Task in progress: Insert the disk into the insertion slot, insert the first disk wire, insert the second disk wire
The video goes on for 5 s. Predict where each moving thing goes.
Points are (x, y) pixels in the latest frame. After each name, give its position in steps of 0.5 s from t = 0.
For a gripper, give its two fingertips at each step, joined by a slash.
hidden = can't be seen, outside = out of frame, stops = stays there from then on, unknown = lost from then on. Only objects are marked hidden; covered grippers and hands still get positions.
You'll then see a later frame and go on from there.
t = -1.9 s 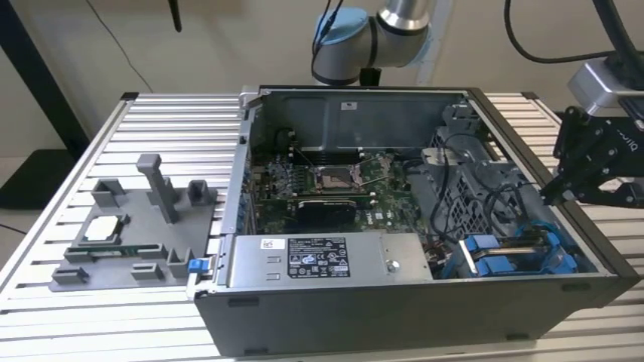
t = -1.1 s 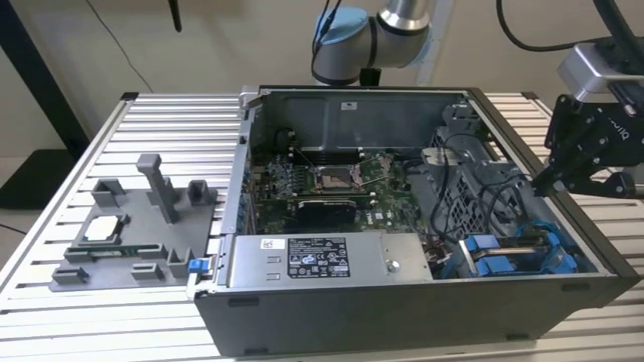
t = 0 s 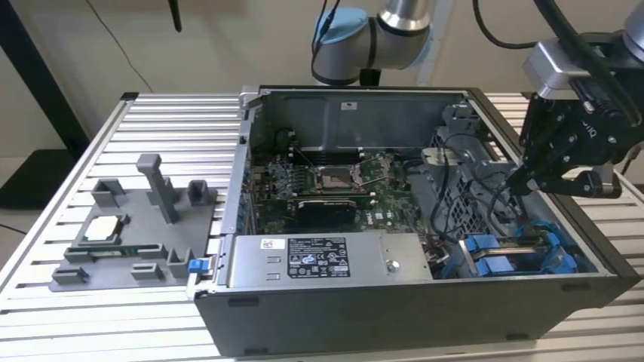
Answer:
gripper: (514, 189)/(514, 189) (509, 189)/(509, 189) (509, 191)/(509, 191) (513, 199)/(513, 199) (516, 207)/(516, 207) (518, 214)/(518, 214) (516, 218)/(516, 218) (516, 218)/(516, 218) (515, 219)/(515, 219) (512, 223)/(512, 223) (512, 227)/(512, 227)

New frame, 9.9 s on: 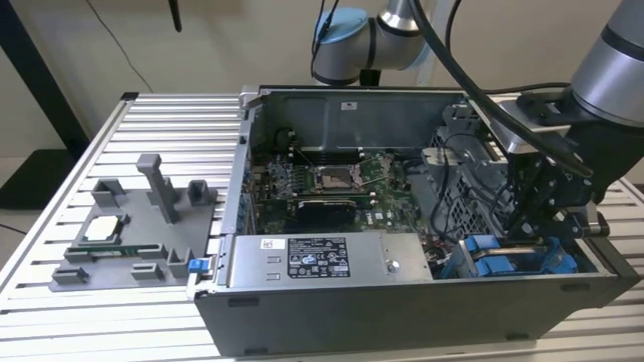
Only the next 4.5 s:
gripper: (514, 233)/(514, 233) (513, 234)/(513, 234) (512, 236)/(512, 236) (499, 203)/(535, 264) (504, 193)/(543, 254) (513, 179)/(555, 241) (520, 167)/(565, 230) stops

